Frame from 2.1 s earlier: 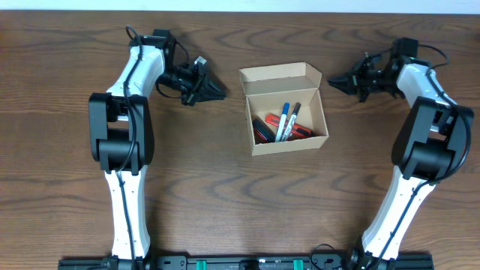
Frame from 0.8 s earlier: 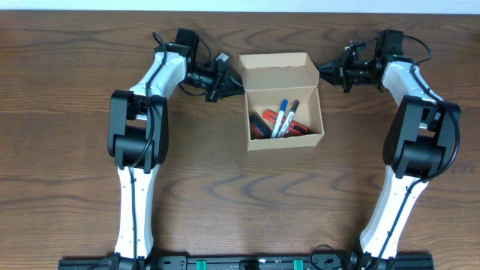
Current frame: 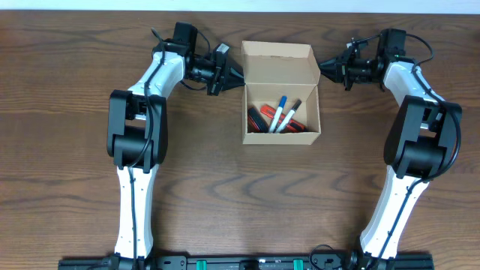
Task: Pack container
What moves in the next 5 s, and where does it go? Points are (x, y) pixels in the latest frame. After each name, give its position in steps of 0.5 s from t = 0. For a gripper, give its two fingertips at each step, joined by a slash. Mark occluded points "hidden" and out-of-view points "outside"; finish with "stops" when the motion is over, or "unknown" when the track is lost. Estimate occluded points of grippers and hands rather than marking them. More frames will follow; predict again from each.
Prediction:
robot's left gripper: (249, 82)/(249, 82) (245, 86)/(245, 85) (247, 75)/(247, 75) (249, 64)/(249, 64) (252, 44)/(252, 44) (260, 43)/(260, 43) (270, 38)/(270, 38) (271, 31)/(271, 31) (229, 24)/(229, 23) (222, 71)/(222, 71) (216, 68)/(216, 68)
robot's right gripper: (315, 67)/(315, 67) (313, 67)/(313, 67) (313, 67)/(313, 67) (312, 70)/(312, 70) (316, 72)/(316, 72) (320, 72)/(320, 72) (320, 73)/(320, 73) (325, 59)/(325, 59) (328, 62)/(328, 62) (327, 71)/(327, 71) (327, 72)/(327, 72)

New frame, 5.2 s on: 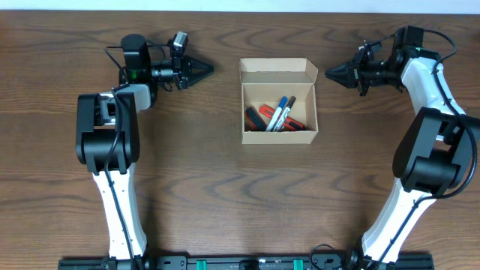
robot's left gripper: (213, 70)/(213, 68) (214, 70)/(213, 68) (214, 63)/(213, 63) (213, 63)/(213, 63) (215, 82)/(215, 82) (225, 86)/(225, 85) (244, 92)/(244, 92) (243, 91)/(243, 90) (239, 88)/(239, 87) stops
robot's right gripper: (327, 73)/(327, 73) (326, 72)/(326, 72) (325, 72)/(325, 72) (325, 71)/(325, 71) (328, 77)/(328, 77) (319, 85)/(319, 85) (315, 79)/(315, 79) (309, 76)/(309, 76) (310, 56)/(310, 56) (313, 62)/(313, 62) (322, 72)/(322, 72)

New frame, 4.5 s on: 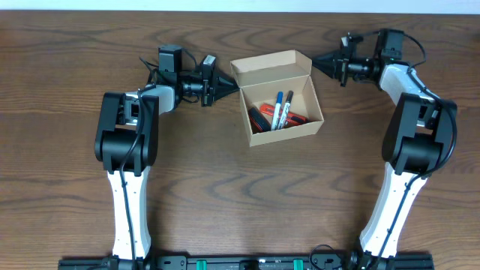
cardboard box with hinged lid: (277, 99) (277, 99) (276, 94) (277, 86) (283, 90) (284, 108) stops
robot's left gripper: (239, 87)/(239, 87) (239, 86)/(239, 86) (248, 89)/(248, 88) (249, 81)/(250, 80) (252, 71)/(252, 70) (252, 72)/(252, 71) (239, 39)/(239, 38) (235, 19)/(235, 18) (232, 2)/(231, 2) (234, 2)/(233, 6) outside
robot's right gripper: (313, 62)/(313, 62) (322, 72)/(322, 72) (303, 68)/(303, 68) (301, 59)/(301, 59) (300, 59)/(300, 59) (301, 54)/(301, 54) (313, 23)/(313, 23) (335, 2)/outside (349, 5)/outside outside outside

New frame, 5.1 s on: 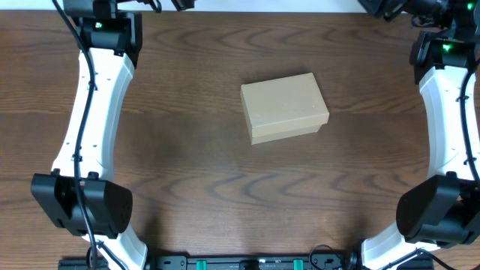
robot's left gripper: outside outside (248, 14)/(248, 14) (222, 67)/(222, 66) (260, 99)/(261, 99) (267, 116)/(268, 116) (266, 123)/(267, 123) (265, 120)/(266, 120) (239, 64)/(240, 64) (159, 78)/(160, 78) (67, 141)/(68, 141)

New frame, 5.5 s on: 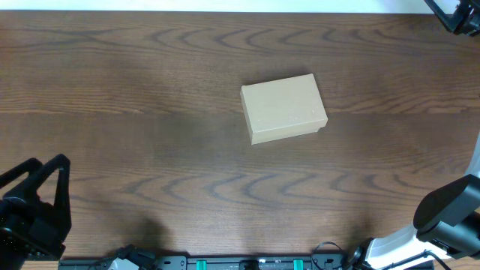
robot's left gripper: (41, 153)/(67, 151) (29, 156)/(90, 152) (21, 151)/(88, 149) outside/(74, 121) (39, 130)/(109, 135) (63, 122)/(128, 128) (63, 141)/(127, 144) (68, 146)/(126, 145) (54, 153)/(110, 143) (53, 157)/(105, 144) (92, 160)/(133, 150)

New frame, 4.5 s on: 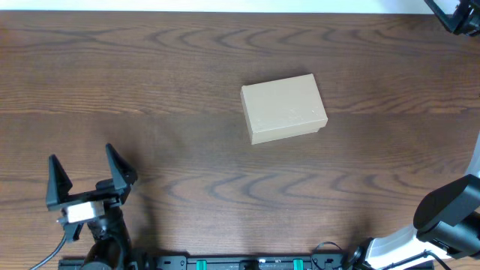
robot's left gripper: (53, 157)/(105, 144) (92, 160)/(133, 150) (96, 159)/(137, 151) stops
robot's right gripper: outside outside outside outside outside outside outside outside (374, 35)/outside (355, 81)/(417, 47) (368, 111)/(428, 99)

